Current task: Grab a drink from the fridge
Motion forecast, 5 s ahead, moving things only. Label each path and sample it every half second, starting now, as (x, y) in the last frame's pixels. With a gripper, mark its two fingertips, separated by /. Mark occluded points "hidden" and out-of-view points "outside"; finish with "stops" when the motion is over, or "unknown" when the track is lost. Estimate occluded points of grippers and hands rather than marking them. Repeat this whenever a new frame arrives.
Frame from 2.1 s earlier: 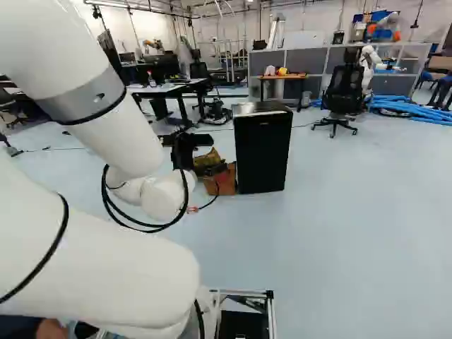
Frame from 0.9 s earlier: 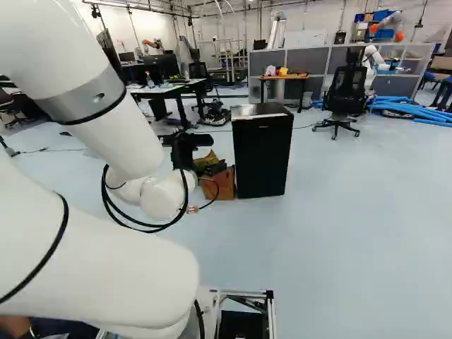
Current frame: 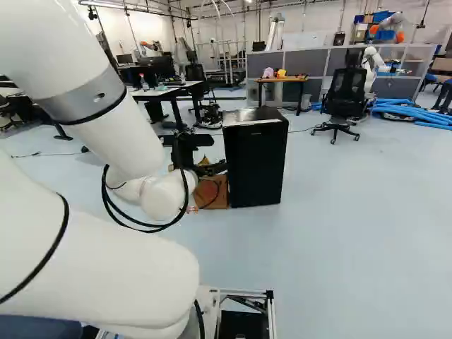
black mini fridge door: (255, 165) (252, 170) (252, 176) (255, 182) (253, 189) (250, 194) stops

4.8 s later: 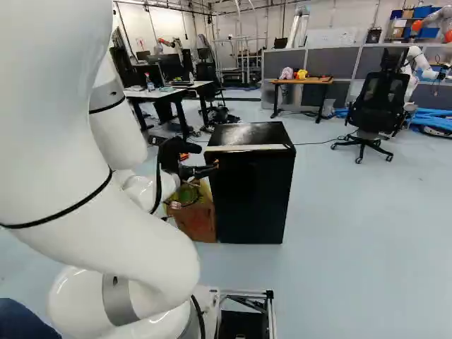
black gripper with orange fingertips: (188, 155)/(218, 162) (190, 157)/(218, 162) (192, 160)/(220, 164) (195, 162)/(221, 166) (196, 160)/(220, 165) (198, 158)/(221, 164) (201, 156)/(222, 164) (203, 155)/(223, 164) (204, 154)/(224, 165) (205, 154)/(225, 166) (207, 156)/(225, 169)

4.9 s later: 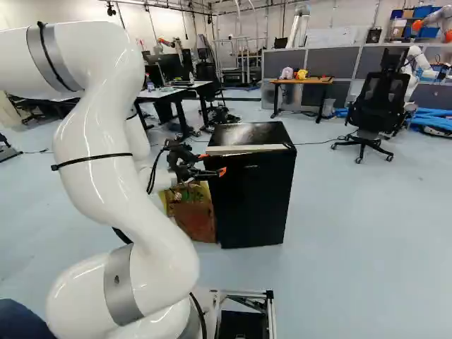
black mini fridge door: (250, 198) (250, 201) (250, 202) (251, 203) (251, 205) (251, 208) (253, 210) (255, 212) (257, 214) (262, 216) (266, 218)
black gripper with orange fingertips: (208, 155)/(226, 168) (204, 161)/(222, 173) (207, 161)/(224, 174) (210, 163)/(226, 178) (213, 166)/(228, 183) (216, 171)/(231, 190) (221, 176)/(232, 199) (226, 182)/(233, 209) (231, 187)/(235, 218) (241, 190)/(239, 223) (251, 191)/(245, 224)

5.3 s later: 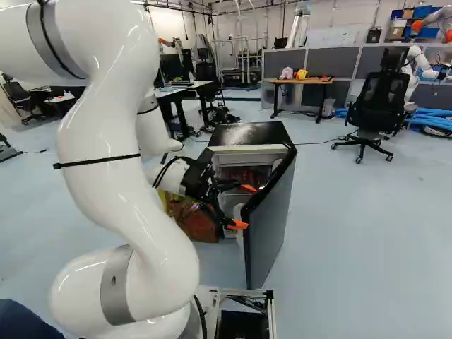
black mini fridge door: (269, 219) (273, 221) (279, 223) (294, 226) (308, 227) (317, 227) (320, 226) stops
black gripper with orange fingertips: (257, 191)/(249, 225) (271, 191)/(258, 225) (285, 191)/(268, 222) (299, 189)/(280, 219) (311, 187)/(291, 216) (317, 186)/(297, 215) (316, 184)/(300, 214) (308, 177)/(302, 208) (295, 168)/(300, 200) (287, 164)/(299, 191) (277, 161)/(295, 184)

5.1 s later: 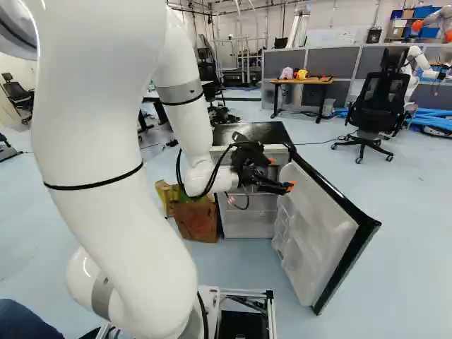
black gripper with orange fingertips: (275, 161)/(295, 183) (259, 163)/(284, 180) (244, 168)/(271, 180) (235, 173)/(263, 182) (233, 178)/(261, 187) (232, 183)/(260, 191) (232, 187)/(260, 195) (235, 186)/(263, 194) (238, 183)/(266, 189) stops

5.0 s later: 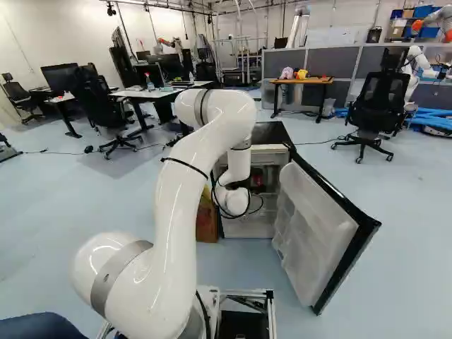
black gripper with orange fingertips: (239, 181)/(266, 186) (239, 180)/(266, 185) (240, 180)/(267, 185) (242, 181)/(268, 185) (243, 181)/(269, 185) (246, 181)/(271, 184) (248, 180)/(271, 184) (250, 180)/(269, 183) stops

